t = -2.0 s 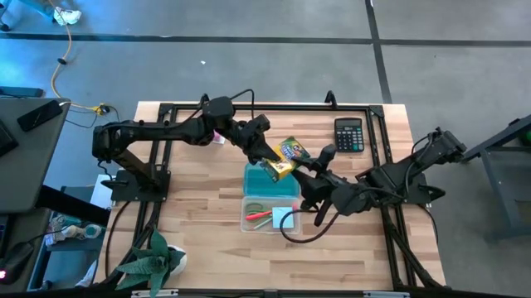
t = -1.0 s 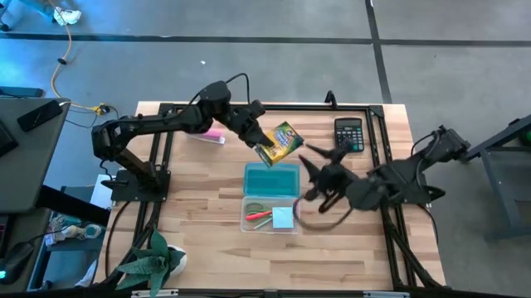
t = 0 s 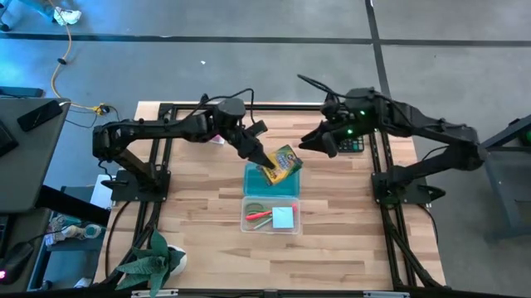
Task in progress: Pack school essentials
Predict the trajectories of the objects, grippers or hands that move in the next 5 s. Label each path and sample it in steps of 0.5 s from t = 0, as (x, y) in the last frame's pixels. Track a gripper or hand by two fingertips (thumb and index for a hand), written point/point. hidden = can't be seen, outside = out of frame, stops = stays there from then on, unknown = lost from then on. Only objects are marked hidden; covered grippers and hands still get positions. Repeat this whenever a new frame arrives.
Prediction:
yellow and green crayon box: (280, 165) (282, 166) (280, 167) (281, 168) (281, 168) (281, 168) (282, 167) (286, 165) (299, 158) (306, 156) (293, 177)
robot's left gripper: (274, 168)/(274, 168) (277, 168)/(277, 168) (276, 169)/(276, 170) (274, 171)/(274, 171) (274, 171)/(274, 172) (276, 168)/(276, 169) (277, 166)/(277, 167) (277, 160)/(278, 164) (279, 145)/(279, 147) (276, 134)/(275, 137) (269, 134)/(268, 138)
robot's right gripper: (300, 146)/(302, 141) (294, 154)/(294, 149) (290, 155)/(290, 150) (292, 151)/(293, 146) (287, 161)/(287, 155) (284, 166)/(285, 162) (285, 165)/(285, 163) (286, 163)/(286, 161) (293, 151)/(293, 149) (310, 157)/(311, 155) (293, 186)/(294, 186)

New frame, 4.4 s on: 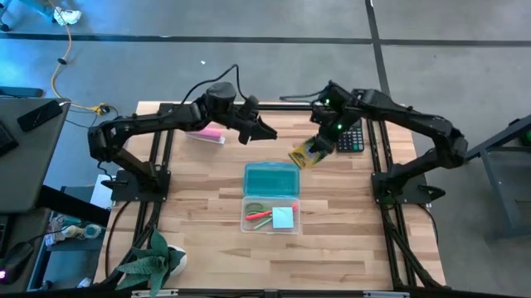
yellow and green crayon box: (309, 152) (296, 173) (283, 193) (271, 211) (271, 215) (273, 215) stops
human hand: outside outside outside outside outside (71, 260)/(73, 241) (90, 245)/(90, 226) (79, 272)/(80, 257) outside outside outside
robot's left gripper: (277, 134)/(276, 138) (270, 135)/(269, 139) (265, 133)/(264, 138) (264, 135)/(263, 139) (263, 136)/(262, 141) (263, 136)/(262, 141) (263, 136)/(262, 141) (262, 152)/(262, 158) (257, 177)/(258, 184) (243, 200)/(246, 207) (238, 222)/(242, 229)
robot's right gripper: (309, 151)/(310, 149) (298, 182)/(299, 181) (286, 194)/(288, 194) (273, 209)/(275, 209) (271, 214)/(274, 214) (271, 216)/(276, 216) (284, 209)/(290, 207) (298, 182)/(303, 180) (305, 158)/(309, 155) (305, 150)/(309, 147) (294, 156)/(298, 153)

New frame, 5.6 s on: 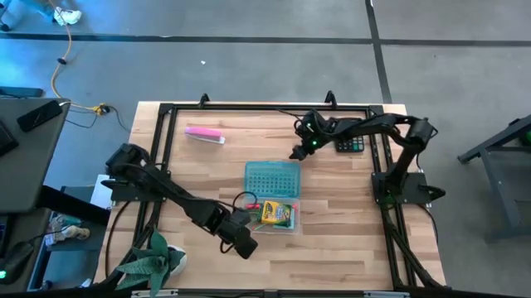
clear pencil case with teal lid: (271, 198) (271, 198) (273, 198) (274, 198) (275, 199) (277, 200) (280, 203) (280, 205) stops
robot's left gripper: (240, 241)/(246, 246) (244, 241)/(250, 245) (249, 240)/(256, 244) (250, 240)/(256, 244) (250, 240)/(256, 244) (250, 240)/(256, 244) (253, 233)/(259, 236) (258, 221)/(264, 224) (250, 225)/(256, 229) (234, 223)/(239, 228) (258, 199)/(262, 206)
robot's right gripper: (289, 157)/(292, 155) (290, 164)/(291, 162) (290, 163)/(290, 163) (293, 162)/(293, 162) (293, 170)/(293, 170) (292, 168)/(292, 168) (291, 175)/(291, 175) (290, 184)/(290, 184) (289, 189)/(289, 189) (289, 199)/(289, 199) (288, 206)/(288, 206)

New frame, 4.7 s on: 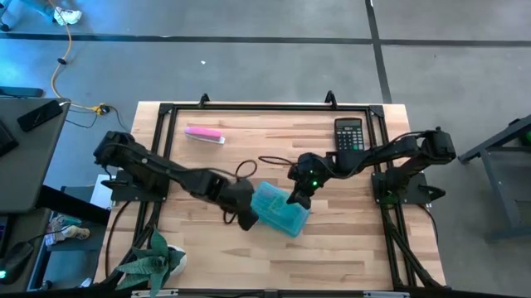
yellow and green crayon box: (281, 214) (281, 214) (281, 214) (283, 206) (285, 198) stops
clear pencil case with teal lid: (278, 209) (278, 209) (278, 209) (279, 205) (281, 201) stops
robot's left gripper: (246, 209)/(251, 215) (259, 196)/(262, 203) (260, 193)/(261, 197) (259, 198)/(260, 198) (259, 199)/(259, 199) (260, 196)/(260, 196) (262, 192)/(262, 192) (272, 166)/(272, 166) (240, 126)/(240, 126) (223, 146)/(223, 146) (209, 154)/(209, 154)
robot's right gripper: (287, 202)/(287, 202) (290, 210)/(290, 210) (298, 215)/(298, 215) (299, 207)/(299, 207) (298, 197)/(298, 197) (300, 198)/(300, 198) (299, 187)/(299, 187) (308, 157)/(308, 157) (334, 128)/(334, 128) (352, 108)/(352, 108) (362, 108)/(362, 108)

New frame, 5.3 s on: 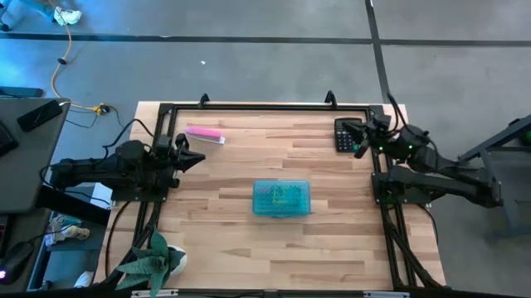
robot's right gripper: (342, 122)/(342, 122) (342, 128)/(342, 128) (347, 138)/(347, 138) (333, 151)/(333, 151) stops

